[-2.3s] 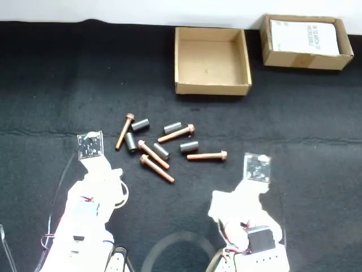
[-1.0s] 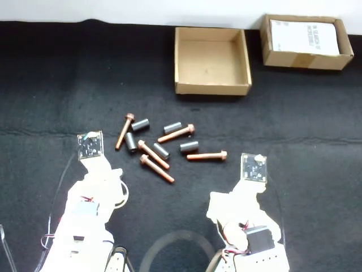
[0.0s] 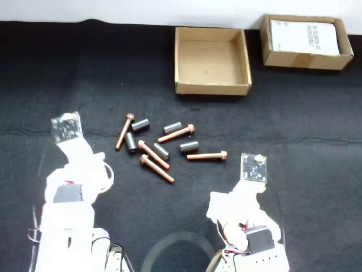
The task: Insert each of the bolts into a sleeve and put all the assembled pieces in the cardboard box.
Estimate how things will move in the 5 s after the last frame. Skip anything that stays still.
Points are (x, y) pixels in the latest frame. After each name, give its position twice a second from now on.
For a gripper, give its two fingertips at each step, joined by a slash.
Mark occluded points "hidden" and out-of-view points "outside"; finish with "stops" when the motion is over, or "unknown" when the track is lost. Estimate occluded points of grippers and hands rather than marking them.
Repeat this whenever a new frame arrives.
left gripper: (89, 177)/(93, 176) (72, 192)/(76, 192) (67, 179)/(71, 178) (70, 183)/(74, 182) (79, 184)/(83, 184) (88, 190)/(92, 190) (94, 182)/(98, 182) (92, 173)/(99, 174) (91, 164)/(99, 165) (90, 159)/(100, 160) (90, 159)/(100, 160)
right gripper: (224, 201)/(228, 202) (224, 201)/(228, 202) (224, 201)/(228, 202) (224, 201)/(228, 202) (210, 147)/(214, 147) (219, 131)/(222, 131) (210, 138)/(217, 139) (202, 137)/(212, 140) (194, 137)/(207, 142) (187, 140)/(201, 146) (184, 146)/(198, 152)

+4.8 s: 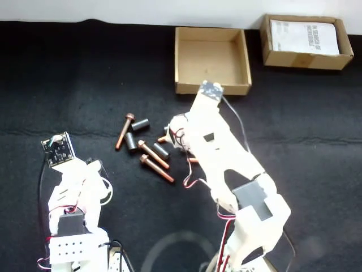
dark metal sleeve: (189, 147) hidden hidden hidden hidden hidden hidden hidden hidden (344, 143) (359, 185)
left gripper: (90, 159)/(100, 160) (90, 159)/(100, 160) (90, 159)/(100, 160) (90, 159)/(100, 160) (90, 159)/(100, 160) (90, 159)/(100, 160) (90, 159)/(100, 160) (90, 159)/(100, 160) (90, 173)/(99, 172) (87, 184)/(97, 181) (78, 180)/(89, 180)
right gripper: (183, 146)/(198, 152) (185, 146)/(199, 152) (183, 146)/(199, 148) (184, 143)/(200, 143) (186, 144)/(198, 144) (186, 140)/(196, 140) (189, 139)/(200, 139) (211, 104)/(222, 105) (274, 115)/(293, 124) (329, 132)/(353, 147) (355, 172)/(361, 186)

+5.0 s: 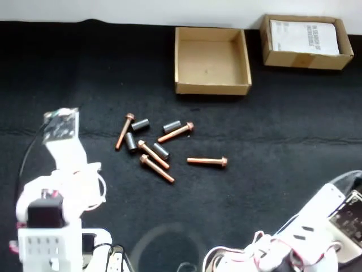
dark metal sleeve: (359, 185) hidden hidden hidden hidden hidden hidden hidden (299, 147) (248, 147) (207, 147)
copper bolt: (208, 162) (208, 162) (208, 162) (208, 162) (208, 162) (208, 165) hidden hidden hidden hidden (162, 146)
left gripper: (78, 180)/(89, 180) (126, 166)/(134, 178) (187, 160)/(190, 180) (200, 152)/(203, 173) (208, 154)/(210, 172) (214, 162)/(215, 171) (219, 151)/(221, 158) (214, 118)/(219, 123) (205, 97)/(212, 101) (178, 127)/(187, 130) (157, 144)/(167, 148)
right gripper: (355, 172)/(361, 186) outside outside outside outside outside outside outside (291, 140)/(308, 146) (239, 143)/(256, 145) (198, 145)/(213, 145)

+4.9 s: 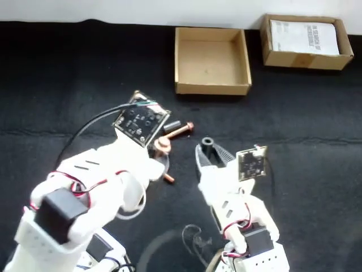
dark metal sleeve: (207, 147) (205, 149) (204, 146) (204, 142) (204, 139) (204, 139) hidden hidden (209, 138) (224, 136) (235, 112)
copper bolt: (161, 152) (165, 123) (175, 110) (186, 102) (197, 94) (205, 108) (209, 113) (204, 125) (208, 135) (225, 135) (236, 110)
left gripper: (157, 151)/(166, 154) (160, 118)/(171, 122) (170, 105)/(182, 109) (181, 97)/(194, 100) (192, 89)/(205, 92) (199, 103)/(212, 106) (204, 107)/(217, 110) (197, 118)/(211, 122) (188, 132)/(220, 146) (149, 136)/(187, 150) (105, 144)/(142, 145)
right gripper: (199, 145)/(214, 144) (196, 146)/(211, 145) (196, 145)/(211, 143) (196, 143)/(211, 139) (196, 141)/(211, 135) (197, 141)/(211, 135) (199, 141)/(214, 137) (198, 139)/(213, 135) (200, 134)/(217, 133) (216, 131)/(232, 133) (225, 106)/(244, 109)

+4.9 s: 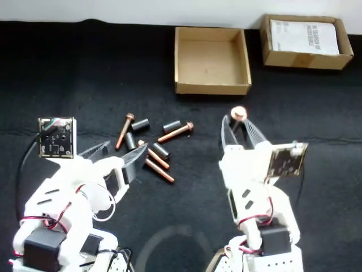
dark metal sleeve: (236, 123) (233, 69) (226, 46) hidden hidden hidden hidden hidden (205, 82) stops
copper bolt: (236, 121) (233, 67) (226, 46) (223, 51) (221, 53) hidden hidden hidden (202, 80) stops
left gripper: (110, 142)/(148, 144) (88, 154)/(121, 146) (72, 169)/(102, 155) (69, 167)/(97, 152) (67, 165)/(94, 150) stops
right gripper: (226, 116)/(245, 119) (222, 66)/(241, 67) (218, 48)/(234, 48) (217, 53)/(231, 51) (217, 61)/(230, 58) (209, 69)/(223, 65) (196, 75)/(212, 71) (179, 95)/(193, 88) (173, 119)/(180, 106) (173, 131)/(175, 116) (172, 135)/(173, 121)

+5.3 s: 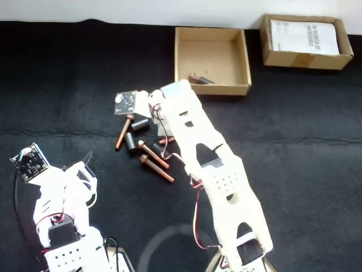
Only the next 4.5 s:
left gripper: (64, 166)/(92, 151) (64, 166)/(92, 151) (64, 166)/(92, 151) (69, 170)/(97, 156) (76, 175)/(105, 162) (81, 174)/(112, 165) (95, 160)/(128, 161) (121, 145)/(148, 159) (149, 135)/(165, 157) (166, 128)/(175, 156)
right gripper: (172, 135)/(172, 122) (172, 125)/(172, 115) (188, 75)/(193, 66) outside outside outside outside outside outside outside

